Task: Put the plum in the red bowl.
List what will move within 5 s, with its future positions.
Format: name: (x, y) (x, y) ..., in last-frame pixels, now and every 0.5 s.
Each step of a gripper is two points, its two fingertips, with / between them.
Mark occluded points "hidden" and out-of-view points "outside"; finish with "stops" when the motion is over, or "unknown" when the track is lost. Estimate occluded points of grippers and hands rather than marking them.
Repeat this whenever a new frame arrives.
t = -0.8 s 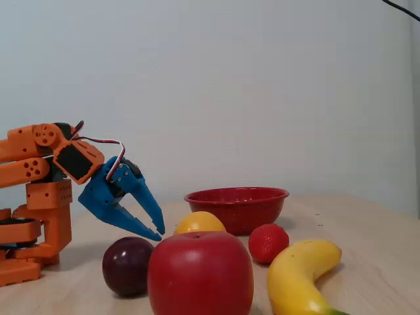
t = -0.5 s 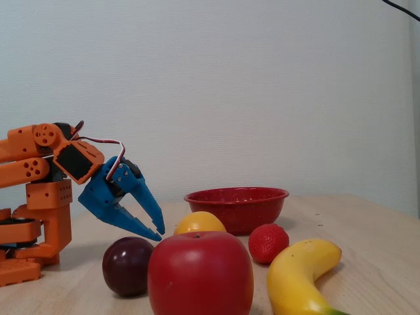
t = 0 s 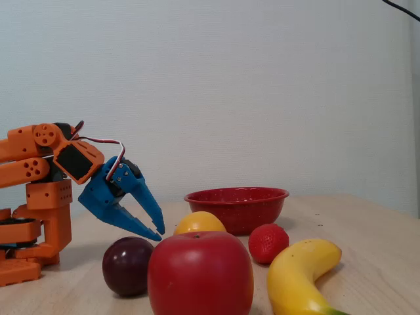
dark purple plum: (130, 266) (130, 266) (130, 266) (130, 266) (130, 266) (130, 266) (127, 268) (123, 271) (125, 274) stops
blue robot gripper: (161, 240)/(163, 234) (161, 239)/(164, 233) (143, 221)/(148, 216) (119, 223)/(156, 210) (94, 242)/(171, 218) (87, 265)/(167, 239) (90, 276)/(163, 253) (93, 278)/(161, 254) (95, 277)/(177, 243) (95, 274)/(177, 242) (94, 283)/(177, 246)

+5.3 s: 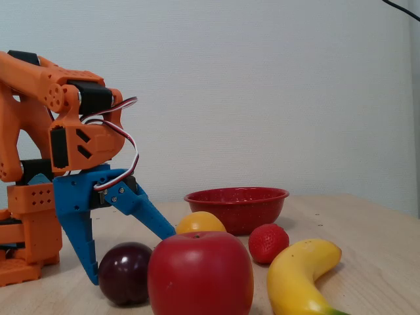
dark purple plum: (127, 274) (129, 273) (132, 267) (170, 179) (202, 115) (214, 152) (225, 188) (232, 210) stops
blue robot gripper: (96, 284)/(180, 243) (98, 287)/(165, 255) (101, 280)/(168, 248) (146, 195)/(199, 164) (185, 130)/(225, 103) (199, 152)/(234, 132) (213, 174)/(242, 161) (215, 168)/(234, 160) (198, 120)/(201, 114) (165, 174)/(169, 168) (163, 212)/(166, 206)

